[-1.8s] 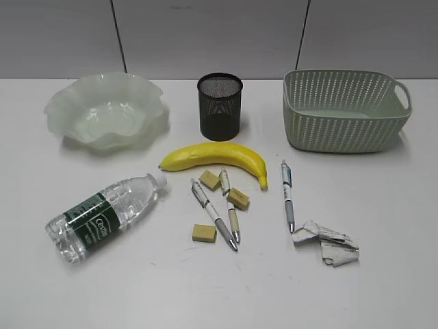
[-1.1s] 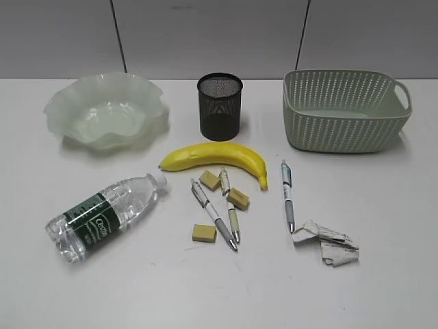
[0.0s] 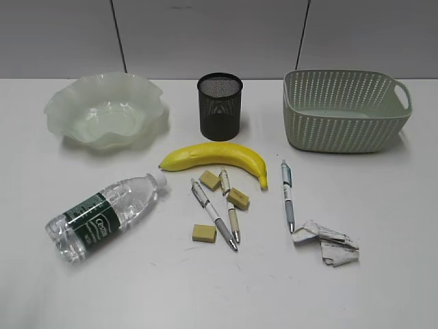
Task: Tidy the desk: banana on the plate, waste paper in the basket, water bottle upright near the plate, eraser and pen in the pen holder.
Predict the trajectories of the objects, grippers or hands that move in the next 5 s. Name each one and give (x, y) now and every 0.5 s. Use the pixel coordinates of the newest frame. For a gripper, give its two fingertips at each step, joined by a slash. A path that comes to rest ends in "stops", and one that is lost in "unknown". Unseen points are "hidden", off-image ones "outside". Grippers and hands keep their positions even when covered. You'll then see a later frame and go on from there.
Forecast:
yellow banana: (215, 157) (215, 157) (215, 157) (215, 156) (216, 155) (216, 153) (215, 132) (211, 72) (128, 30) (101, 79) (98, 105)
robot's left gripper: outside (5, 78)/(26, 80) (150, 97)/(167, 109) (175, 125)/(188, 140) (178, 139)/(192, 157) (181, 142)/(194, 159) (186, 148)/(193, 160) (183, 91)/(192, 104) (83, 38)/(98, 46) (68, 89)/(82, 96) (61, 95)/(82, 103)

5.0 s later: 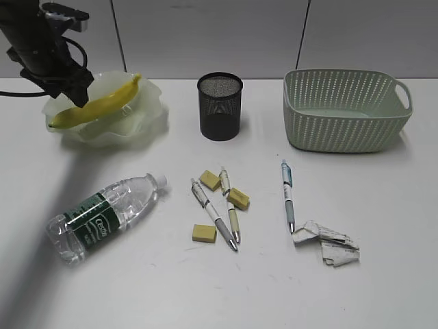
crumpled waste paper: (327, 242) (327, 242) (327, 242) (327, 242) (327, 242) (327, 242) (327, 242) (327, 242) (329, 227) (337, 163) (345, 100)
robot's left gripper: (59, 93)/(82, 102) (18, 39)/(42, 45) outside stops
robot's right gripper: outside outside outside outside outside outside outside (370, 198)/(400, 176) (332, 251)/(358, 231) (334, 256)/(342, 250) (345, 164)/(350, 160)

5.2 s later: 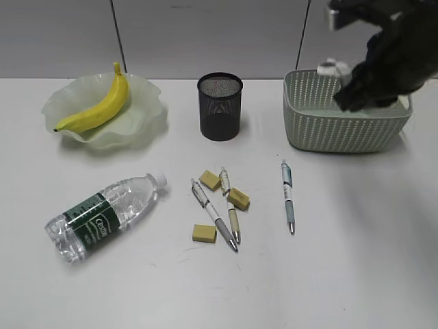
crumpled waste paper: (348, 80) (344, 54) (330, 112) (338, 108) stops
robot's left gripper: outside outside outside outside outside outside outside outside (74, 128)/(103, 141) (116, 163)/(143, 183) (113, 183)/(139, 204)
robot's right gripper: (354, 101)/(361, 97) (344, 76)/(350, 73) (319, 90)/(352, 81) (388, 82)/(428, 72) outside outside stops

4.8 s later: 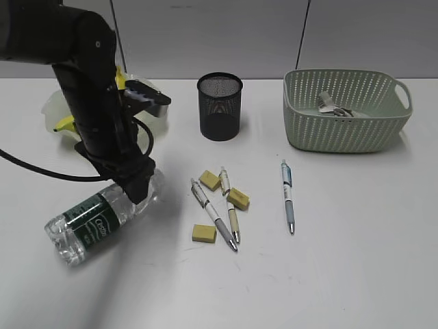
clear water bottle with green label: (105, 217) (105, 217) (103, 218) (94, 189) (85, 160) (86, 147) (95, 155) (97, 163) (96, 165) stops
robot's left gripper: (112, 176)/(138, 197) (114, 193)/(139, 214) (116, 199)/(137, 215) (114, 163)/(138, 179) (77, 144)/(106, 159) (71, 125)/(104, 133) (85, 147)/(116, 152) (82, 144)/(118, 149) (62, 150)/(101, 157) outside outside

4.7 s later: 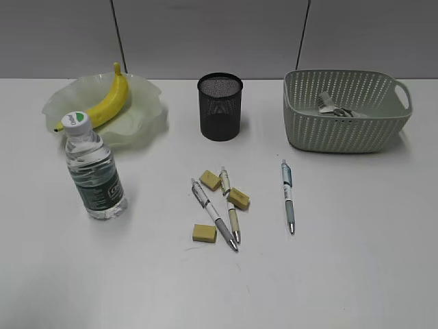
blue and white pen: (288, 197) (288, 197) (288, 197) (288, 197) (288, 197) (288, 197) (288, 197) (288, 196) (282, 115) (257, 43) (226, 26)
robot's right gripper: outside outside outside outside (334, 151)/(368, 142) (278, 174)/(311, 169) (276, 200)/(306, 195) (286, 204)/(292, 203) (281, 122)/(288, 121) (250, 16)/(257, 15) (223, 32)/(229, 31)

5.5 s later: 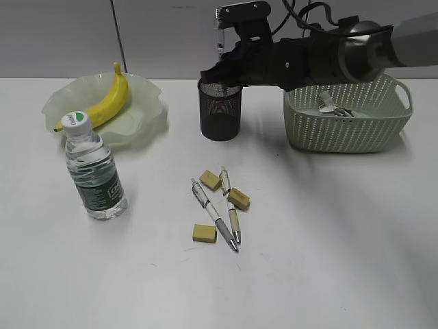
blue and white pen: (222, 62) (226, 103) stops
robot's left gripper: outside outside outside outside outside outside (31, 59)/(62, 60) (162, 113)/(195, 103) (180, 159)/(214, 149) (184, 189)/(214, 182) (190, 210)/(216, 202)
robot's right gripper: (221, 69)/(227, 67) (213, 66)/(243, 60) (269, 54)/(307, 44) outside outside stops

